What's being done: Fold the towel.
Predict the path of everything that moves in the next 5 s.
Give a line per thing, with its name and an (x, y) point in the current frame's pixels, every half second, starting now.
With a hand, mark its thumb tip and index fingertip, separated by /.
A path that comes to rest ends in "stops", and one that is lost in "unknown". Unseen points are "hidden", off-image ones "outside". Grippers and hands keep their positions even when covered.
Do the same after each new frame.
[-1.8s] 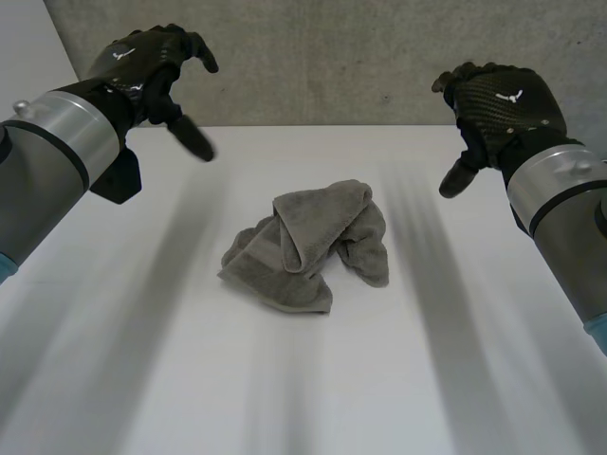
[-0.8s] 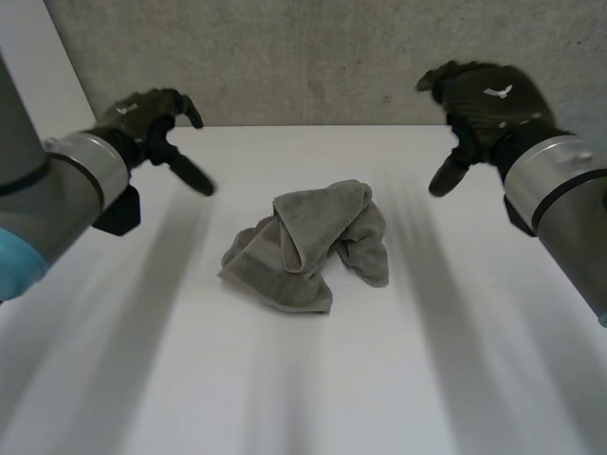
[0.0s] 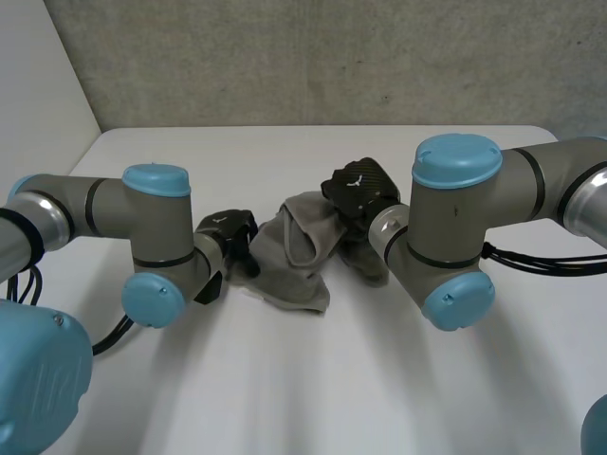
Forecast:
gray towel: (307, 246) (321, 167) (311, 266) (309, 286) (309, 286) (305, 246) (299, 196) (295, 145) (300, 130) (303, 145) (299, 226)
left robot hand: (254, 273)/(254, 245) (230, 142)/(233, 118) (211, 296)/(235, 244) (215, 337)/(247, 275) (264, 341)/(276, 275) (244, 257)/(252, 203) (204, 152)/(213, 114) (163, 48)/(173, 25) (159, 62)/(168, 39) (172, 125)/(180, 104) (187, 265)/(203, 246)
right robot hand: (341, 220)/(327, 195) (397, 72)/(388, 45) (431, 275)/(404, 241) (391, 289)/(351, 258) (350, 298)/(330, 280) (391, 223)/(381, 204) (452, 125)/(447, 100) (508, 28)/(507, 3) (468, 84)/(456, 65) (433, 179)/(409, 154) (449, 286)/(419, 251)

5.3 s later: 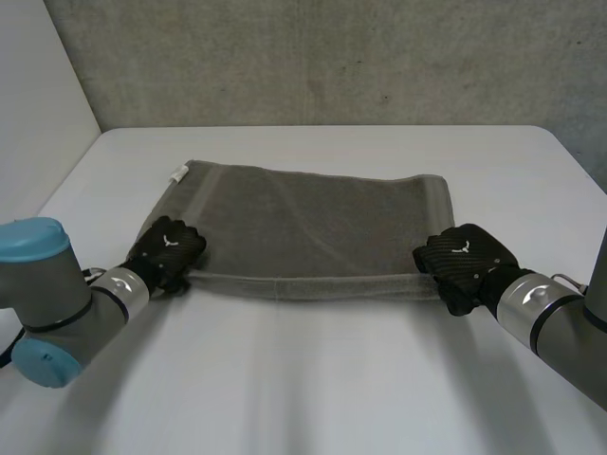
gray towel: (299, 235) (313, 243) (321, 247) (320, 234) (320, 216) (323, 232) (312, 247) (303, 260) (303, 260) (360, 266) (393, 272)
left robot hand: (184, 284)/(199, 264) (167, 264)/(177, 242) (149, 257)/(160, 232) (144, 246)/(156, 221) (127, 213)/(141, 185) (119, 196)/(135, 160) (133, 206)/(152, 158) (143, 226)/(165, 169) (140, 287)/(167, 225) (139, 297)/(166, 233) (151, 295)/(178, 230)
right robot hand: (451, 303)/(423, 269) (474, 318)/(439, 256) (491, 341)/(457, 280) (504, 295)/(477, 255) (544, 186)/(526, 162) (549, 162)/(529, 127) (517, 173)/(497, 121) (490, 201)/(470, 136) (483, 295)/(459, 240) (551, 285)/(529, 243) (576, 273)/(555, 238)

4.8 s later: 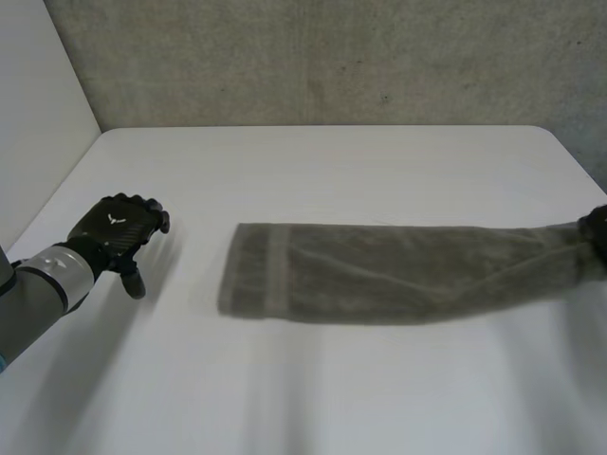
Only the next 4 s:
gray towel: (403, 271) (377, 273) (351, 274) (331, 274) (322, 276) (322, 293) stops
left robot hand: (138, 295)/(165, 230) (169, 294)/(196, 229) (199, 294)/(228, 228) (216, 271)/(241, 202) (223, 225)/(239, 152) (269, 228)/(283, 155) (300, 330)/(306, 264) (275, 295)/(281, 224) (230, 218)/(230, 136)
right robot hand: (603, 264)/(583, 229) (534, 287)/(513, 251) (465, 310)/(442, 273) (372, 322)/(352, 286) (286, 314)/(268, 274) (365, 302)/(326, 222) (364, 323)/(343, 248) (373, 294)/(354, 209) (414, 205)/(404, 97)

